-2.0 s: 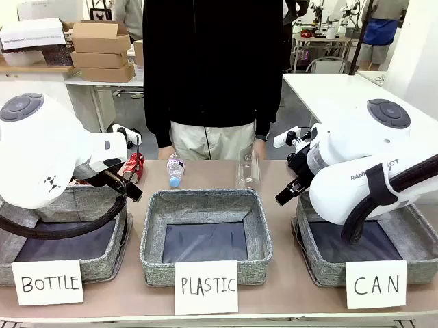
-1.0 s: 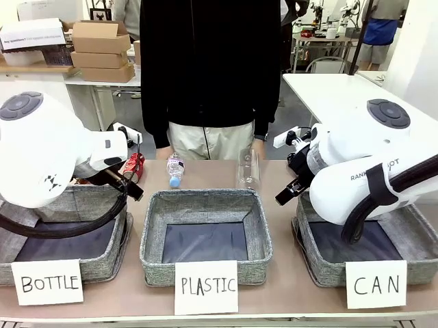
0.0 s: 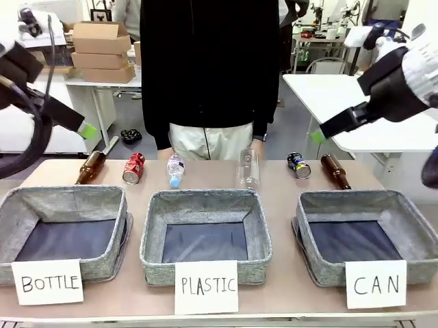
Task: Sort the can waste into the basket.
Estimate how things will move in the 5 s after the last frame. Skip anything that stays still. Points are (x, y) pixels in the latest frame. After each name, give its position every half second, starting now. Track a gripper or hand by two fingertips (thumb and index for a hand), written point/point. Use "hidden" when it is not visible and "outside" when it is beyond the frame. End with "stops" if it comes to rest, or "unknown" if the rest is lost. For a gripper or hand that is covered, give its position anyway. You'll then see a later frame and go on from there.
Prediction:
large clear plastic bottle: (248, 169) (248, 169) (248, 169) (248, 169) (248, 169) (222, 73) (214, 36) (211, 101) (207, 214) (207, 237) (207, 237)
hand on the left: (171, 163)/(166, 171) (171, 163)/(165, 171) (171, 163)/(165, 171) (171, 163)/(165, 170) (172, 163)/(166, 170) (171, 163)/(165, 170) (169, 163)/(164, 170) (167, 161)/(162, 168) (165, 158)/(160, 165) (166, 159)/(162, 167) (162, 163)/(156, 171)
hand on the right: (250, 159)/(256, 166) (250, 158)/(255, 166) (247, 156)/(253, 163) (243, 150)/(249, 157) (236, 159)/(254, 164) (234, 71)/(218, 82) (233, 29)/(202, 49) (222, 85)/(206, 109) (205, 186)/(213, 214) (230, 111)/(229, 125) (244, 156)/(248, 162)
robot's left gripper: (89, 134)/(60, 119) (16, 80)/(21, 105) (17, 61)/(32, 109) outside/(15, 106) outside/(19, 106) outside/(18, 106) (83, 102)/(64, 121) (94, 117)/(68, 126) (122, 119)/(96, 123) (137, 150)/(113, 152) (143, 164)/(118, 165)
robot's right gripper: (348, 128)/(317, 137) (364, 103)/(360, 75) (372, 82)/(393, 31) (378, 89)/(397, 37) stops

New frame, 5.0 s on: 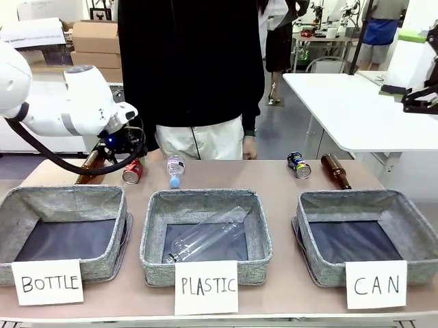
small plastic bottle with blue cap: (175, 170) (175, 170) (175, 170) (175, 170) (175, 170) (175, 170) (195, 100) (201, 40) hidden (201, 31) (202, 32)
crushed red can: (133, 168) (133, 168) (129, 168) (127, 161) (96, 116) (10, 128) (54, 136) (220, 166) (332, 200) (355, 228) (356, 244)
hand on the left: (162, 163)/(156, 171) (158, 164)/(153, 172) (162, 163)/(157, 171) (171, 156)/(166, 163) (185, 146)/(168, 152) (186, 165)/(168, 169) (199, 92)/(191, 100) (190, 32)/(204, 48) outside (191, 23)/(204, 38) (192, 25)/(204, 40)
robot's left gripper: (143, 164)/(118, 165) (140, 175)/(126, 175) (140, 175)/(126, 175) (138, 169)/(126, 170) (113, 123)/(98, 129) (21, 135)/(2, 146) (46, 139)/(27, 148) (245, 178)/(227, 179) (357, 222)/(336, 216) (364, 238)/(344, 231) (367, 237)/(338, 226)
robot's right gripper: (379, 88)/(398, 37) (379, 88)/(398, 36) (379, 88)/(398, 36) (379, 88)/(398, 36) (379, 87)/(398, 36) (379, 88)/(398, 36) (385, 88)/(404, 37) outside outside outside outside

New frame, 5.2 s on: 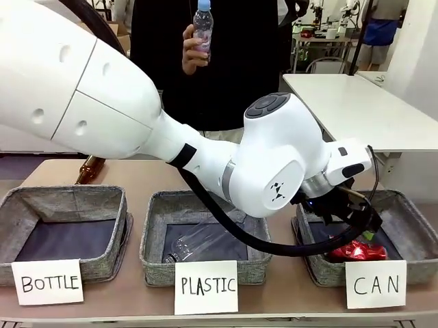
small plastic bottle with blue cap: (202, 32) (203, 32) (194, 68) (179, 148) (166, 237) stops
brown glass bottle: (90, 169) (90, 169) (90, 169) (90, 169) (90, 169) (90, 169) (90, 169) (90, 169) (90, 169) (175, 90) (188, 19)
hand on the left: (192, 25)/(205, 41) (194, 24)/(205, 39) (197, 61)/(194, 77) (194, 135)/(181, 151) (184, 178)/(173, 191) (173, 136)/(170, 144) (158, 163)/(152, 171) (131, 167)/(116, 170) (103, 171)/(79, 169) (188, 91)/(176, 102) (201, 20)/(193, 20)
hand on the right: outside outside outside (248, 159)/(252, 166) (246, 157)/(249, 163) (238, 158)/(243, 164) (234, 158)/(238, 164) (236, 158)/(240, 164) (237, 157)/(241, 163) (240, 159)/(244, 165) (240, 159)/(244, 165)
robot's left gripper: (371, 236)/(335, 222) (355, 223)/(317, 211) (222, 124)/(189, 145) outside outside stops
robot's right gripper: outside outside (437, 120)/outside (385, 100)/(394, 48) (384, 101)/(393, 49) (384, 102)/(393, 49) (335, 100)/(317, 66) (312, 114)/(286, 97) (312, 114)/(286, 97) (319, 120)/(292, 106) (318, 127)/(292, 115)

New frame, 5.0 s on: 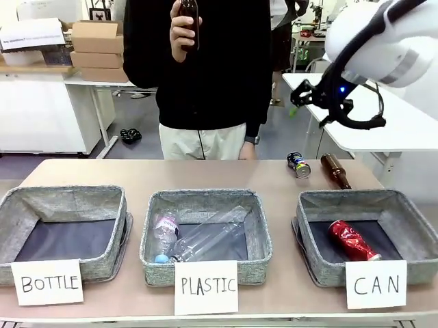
crushed black can: (298, 165) (298, 165) (298, 165) (298, 165) (298, 165) (298, 166) (298, 164) (307, 158) (336, 178) (357, 216) (351, 240)
brown glass bottle: (188, 19) (106, 75) (55, 218) (66, 238) (68, 238) (72, 239) stops
brown glass bottle: (335, 172) (335, 172) (335, 172) (335, 172) (335, 172) (335, 172) (335, 172) (335, 172) (335, 172) (312, 161) (254, 136)
hand on the left: (201, 20)/(193, 20) (131, 75)/(104, 85) (73, 219)/(33, 219) (90, 191)/(61, 197) (125, 133)/(113, 141) (163, 163)/(157, 171) (157, 164)/(151, 172) (161, 164)/(155, 172) (169, 164)/(163, 172) stops
hand on the right: (240, 159)/(244, 165) (240, 159)/(244, 165) (243, 157)/(248, 162) (244, 156)/(248, 160) (240, 157)/(243, 164) (235, 158)/(239, 164) (236, 157)/(240, 163) (239, 157)/(243, 162) (274, 159)/(289, 160) (300, 154)/(326, 155) (244, 134)/(257, 147)
robot's right gripper: (318, 127)/(292, 115) (315, 160)/(289, 154) (313, 161)/(287, 157) (313, 167)/(289, 166) (308, 174)/(290, 174) (304, 174)/(292, 174) (303, 174)/(292, 174) (304, 154)/(292, 152) (351, 193)/(344, 190) (366, 223)/(360, 222) (368, 229)/(358, 228)

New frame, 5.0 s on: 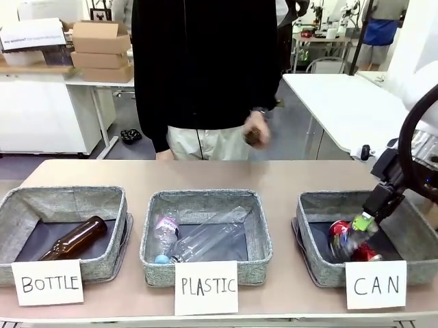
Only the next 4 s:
crushed black can: (351, 240) (335, 246) stops
brown glass bottle: (254, 136) (206, 38) (199, 22) (130, 94) (38, 206) (42, 240) stops
hand on the left: (172, 163)/(166, 171) (179, 126)/(177, 132) (191, 36)/(197, 40) (129, 94)/(122, 93) (42, 213)/(16, 204) (76, 195)/(58, 194) (139, 133)/(131, 143) (159, 164)/(153, 172) (157, 165)/(151, 173)
hand on the right: (244, 134)/(257, 147) (216, 40)/(206, 56) (206, 21)/(197, 38) (222, 76)/(219, 87) (242, 155)/(246, 159) (238, 156)/(242, 161) stops
robot's right gripper: (368, 229)/(358, 228) (368, 225)/(355, 222) (357, 177)/(364, 153) (362, 133)/(393, 95) (361, 141)/(387, 104) stops

